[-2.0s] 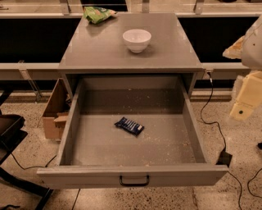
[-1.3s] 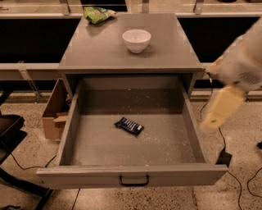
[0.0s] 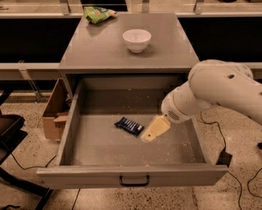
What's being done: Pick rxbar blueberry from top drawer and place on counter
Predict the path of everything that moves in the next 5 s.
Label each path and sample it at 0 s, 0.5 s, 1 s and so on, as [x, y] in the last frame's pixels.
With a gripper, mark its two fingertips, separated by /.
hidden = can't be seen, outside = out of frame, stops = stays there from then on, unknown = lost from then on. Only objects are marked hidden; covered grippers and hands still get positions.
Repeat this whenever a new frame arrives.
robot gripper with yellow fingers: [144, 140]/[161, 103] [138, 139]/[156, 104] [125, 137]/[144, 103] [116, 139]/[135, 104] [112, 139]/[129, 106] [114, 138]/[130, 106] [117, 137]/[132, 107] [123, 140]/[137, 110] [127, 139]/[140, 112] [127, 135]/[137, 114] [127, 128]/[133, 118]

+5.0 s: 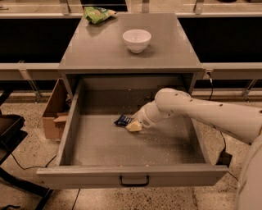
dark blue snack bar: [129, 123] [129, 123] [129, 123] [131, 114] [136, 88] [134, 69] [133, 59] [124, 54] [111, 44] [105, 42] [98, 41]
robot gripper with yellow fingers: [127, 128]/[133, 118] [127, 128]/[133, 118] [128, 128]/[133, 118] [129, 120]/[135, 109] [135, 93]/[139, 82] [134, 75]/[138, 63] [133, 65]/[137, 53] [123, 59]/[127, 48] [108, 48]/[113, 39] [101, 46]/[106, 37] [94, 44]/[99, 36]

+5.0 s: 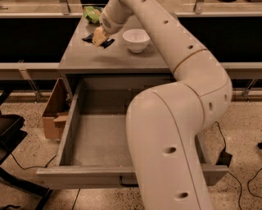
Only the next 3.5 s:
dark blue snack bar: [98, 41] [95, 47] [93, 50] [92, 51] [91, 52] [91, 54] stops
white bowl: [137, 40] [137, 40] [137, 40] [137, 40] [137, 40] [137, 40] [151, 40] [156, 41]
robot gripper with yellow fingers: [94, 44]/[99, 36] [91, 50]/[96, 42] [89, 53]/[94, 45] [88, 54]/[93, 45] [87, 53]/[95, 42] [87, 52]/[99, 37] [103, 43]/[118, 27] [128, 18]/[142, 7]

